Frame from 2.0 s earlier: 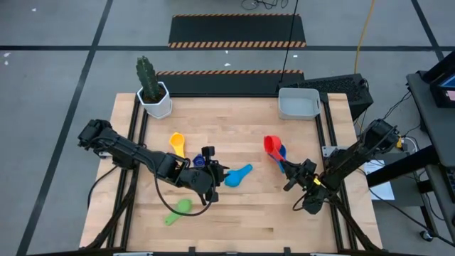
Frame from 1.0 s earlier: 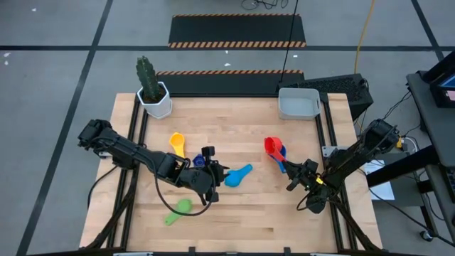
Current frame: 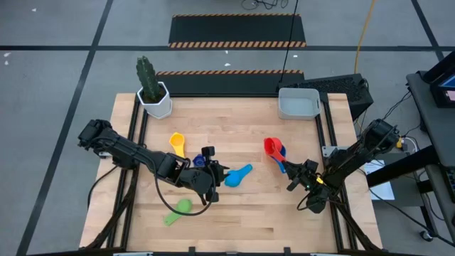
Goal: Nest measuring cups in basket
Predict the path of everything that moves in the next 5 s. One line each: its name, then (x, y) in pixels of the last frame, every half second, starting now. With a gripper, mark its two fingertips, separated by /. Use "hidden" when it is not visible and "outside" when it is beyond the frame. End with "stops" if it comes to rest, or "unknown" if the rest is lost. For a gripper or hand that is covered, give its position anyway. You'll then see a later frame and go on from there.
robot's right gripper: (282, 161)/(282, 161) (282, 162)/(282, 162) (282, 162)/(282, 162) (282, 162)/(282, 162) (281, 163)/(281, 163) (280, 165)/(282, 163) (280, 165)/(284, 161) (281, 168)/(284, 163) (282, 174)/(284, 169) (255, 174)/(256, 171) (253, 168)/(253, 168)

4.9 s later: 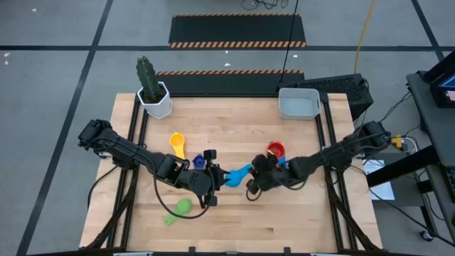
robot's right gripper: (248, 169)/(248, 169) (268, 169)/(268, 169) (273, 168)/(273, 168) (272, 170)/(273, 169) (279, 167)/(279, 167) (287, 166)/(287, 166) (285, 163)/(288, 160) (284, 164)/(296, 151) (282, 164)/(290, 149) (282, 166)/(290, 151) (281, 168)/(289, 153)

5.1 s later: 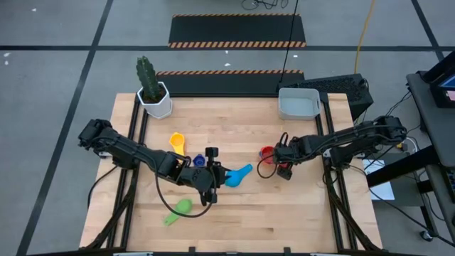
light blue measuring cup: (237, 176) (237, 176) (237, 176) (237, 176) (237, 176) (237, 176) (237, 176) (234, 180) (231, 186) stops
robot's left gripper: (231, 170)/(231, 175) (231, 170)/(231, 175) (231, 170)/(230, 175) (230, 173)/(230, 178) (234, 183)/(234, 189) (243, 178)/(244, 186) (244, 162)/(247, 173) (242, 163)/(244, 170) (242, 182)/(241, 190) (247, 190)/(246, 198) (246, 189)/(245, 199)
robot's right gripper: (281, 168)/(289, 153) (283, 165)/(286, 157) (280, 167)/(282, 161) (277, 170)/(282, 162) (275, 164)/(281, 156) (266, 177)/(270, 169) (270, 179)/(272, 171) stops

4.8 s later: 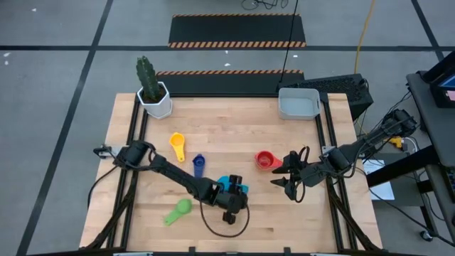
light blue measuring cup: (231, 186) (231, 186) (230, 186) (230, 185) (230, 185) (229, 183) (230, 178) (238, 172) (253, 168) (260, 170) (264, 164)
robot's left gripper: (246, 193)/(245, 201) (243, 191)/(242, 203) (228, 194)/(228, 201) (221, 187)/(221, 194) (224, 188)/(224, 195) (221, 195)/(221, 202) (217, 192)/(217, 199) (213, 189)/(213, 196) (216, 181)/(216, 188) stops
robot's right gripper: (271, 181)/(273, 172) (261, 194)/(260, 184) (247, 200)/(246, 190) (249, 196)/(245, 189) (246, 190)/(243, 185) (245, 187)/(244, 186) (244, 184)/(244, 184) (254, 180)/(254, 180) (268, 181)/(268, 181) (276, 180)/(276, 180) (281, 173)/(281, 173)

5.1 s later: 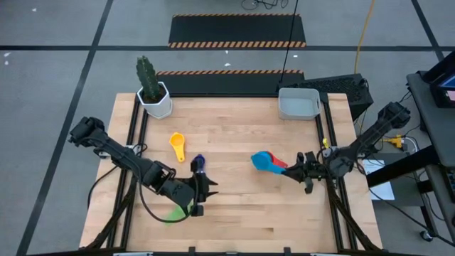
red measuring cup: (269, 161) (269, 161) (269, 161) (269, 161) (269, 160) (269, 160) (268, 159) (267, 156) (267, 151) stops
light blue measuring cup: (265, 163) (265, 163) (266, 162) (268, 159) (268, 158) (269, 158) (268, 156) (267, 153) (267, 147) stops
robot's right gripper: (281, 172)/(281, 172) (279, 172)/(279, 172) (279, 169)/(279, 169) (279, 169)/(280, 168) (280, 168)/(281, 167) (283, 166)/(283, 165) (283, 162)/(284, 161) (282, 158)/(283, 157) (282, 151)/(283, 150) (281, 145)/(282, 144) (273, 151)/(274, 150)

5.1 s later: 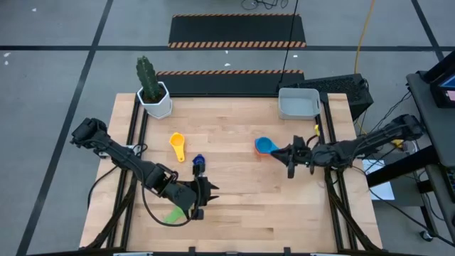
yellow measuring cup: (178, 145) (178, 145) (178, 145) (178, 145) (178, 145) (178, 145) (178, 147) hidden (215, 155) (219, 150) (223, 144)
robot's left gripper: (219, 189)/(218, 196) (199, 213)/(198, 220) (183, 200)/(182, 210) (176, 158)/(172, 165) (175, 146)/(173, 154) (180, 144)/(178, 152) (182, 148)/(181, 149) (185, 145)/(185, 145) (214, 155)/(214, 155) (225, 147)/(225, 147) (229, 144)/(229, 144)
robot's right gripper: (271, 154)/(271, 153) (262, 171)/(262, 170) (263, 174)/(263, 172) (263, 173)/(263, 172) (262, 175)/(262, 173) (263, 177)/(263, 175) (263, 175)/(262, 173) (258, 167)/(259, 165) (254, 165)/(254, 163) (253, 153)/(255, 145) (238, 152)/(240, 146)

